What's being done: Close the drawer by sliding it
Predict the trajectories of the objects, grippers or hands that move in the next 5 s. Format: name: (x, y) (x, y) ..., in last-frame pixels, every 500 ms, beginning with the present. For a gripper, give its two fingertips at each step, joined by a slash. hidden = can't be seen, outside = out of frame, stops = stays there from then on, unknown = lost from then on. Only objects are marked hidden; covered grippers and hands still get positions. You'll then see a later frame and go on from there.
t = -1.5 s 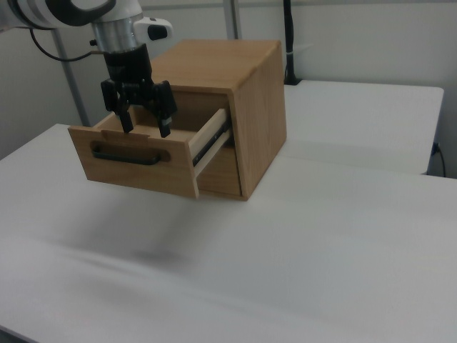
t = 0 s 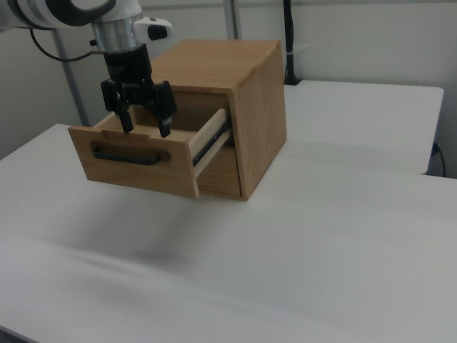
wooden drawer with black handle: (153, 149) (153, 149) (153, 149) (153, 149) (154, 148) (159, 143) (165, 137) (171, 131) (181, 121) (182, 119) (184, 118)
gripper: (165, 136)/(131, 132) (166, 136)/(132, 132) (167, 136)/(132, 132) (164, 139)/(132, 136) (134, 157)/(123, 156) (101, 172)/(101, 172) (115, 163)/(115, 163) (142, 142)/(142, 142) (159, 128)/(159, 128) (166, 124)/(165, 124) (156, 132)/(154, 132)

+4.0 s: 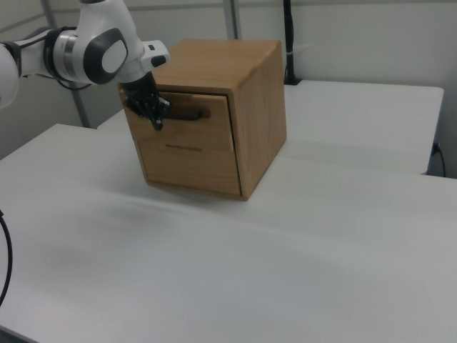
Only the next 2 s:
gripper: (159, 128)/(159, 128) (166, 124)/(165, 124) (156, 132)/(154, 132) (158, 139)/(133, 133) (161, 139)/(130, 131)

